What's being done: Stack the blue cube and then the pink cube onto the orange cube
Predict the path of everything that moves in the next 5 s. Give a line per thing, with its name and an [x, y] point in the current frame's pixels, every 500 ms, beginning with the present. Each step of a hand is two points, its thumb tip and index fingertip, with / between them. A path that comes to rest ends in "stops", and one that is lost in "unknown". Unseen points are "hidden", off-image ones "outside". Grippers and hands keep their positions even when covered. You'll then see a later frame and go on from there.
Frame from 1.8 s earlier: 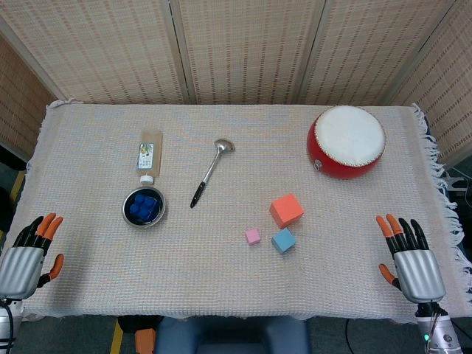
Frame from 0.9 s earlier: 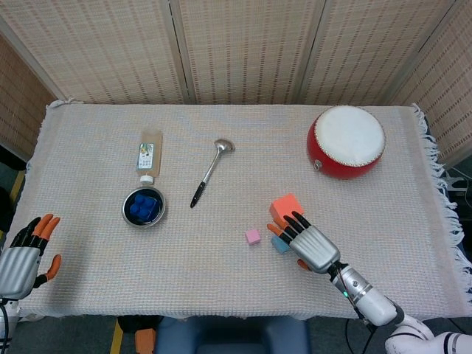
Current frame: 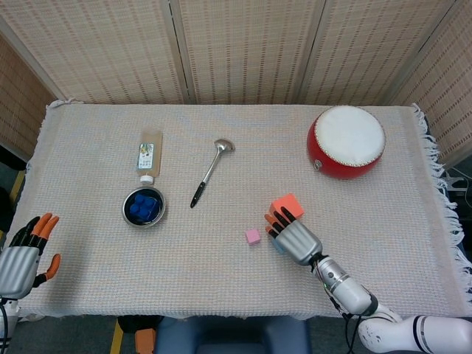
blue cube: [283, 240] [284, 241] [283, 237] [287, 217] [291, 204] stops
right robot hand: [289, 249]/[268, 229] [289, 249]/[272, 232] [289, 243]/[274, 227] [294, 223]/[279, 206] [298, 210]/[282, 192] [298, 210]/[282, 190] [298, 212]/[281, 192] [298, 212]/[280, 192] [298, 215]/[271, 181] [281, 237]/[250, 203] [267, 243]/[241, 225]

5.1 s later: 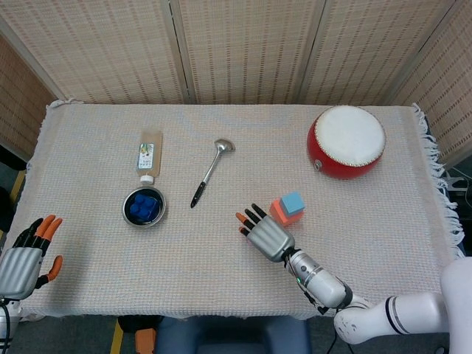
pink cube: [253, 237] [253, 237] [253, 237] [253, 236] [260, 219] [278, 204] [291, 200] [293, 200] stops
left robot hand: [60, 256]/[60, 219] [59, 257]/[60, 219] [58, 257]/[59, 219] [58, 257]/[59, 220] [62, 258]/[63, 221] [66, 258]/[69, 222] stops
right robot hand: [264, 243]/[240, 229] [259, 242]/[244, 226] [258, 241]/[244, 227] [258, 240]/[244, 226] [267, 225]/[254, 207] [287, 211]/[272, 192] [300, 208]/[284, 188] [302, 207]/[287, 188] [303, 207]/[287, 188] [303, 207]/[287, 187] [304, 206]/[282, 175]

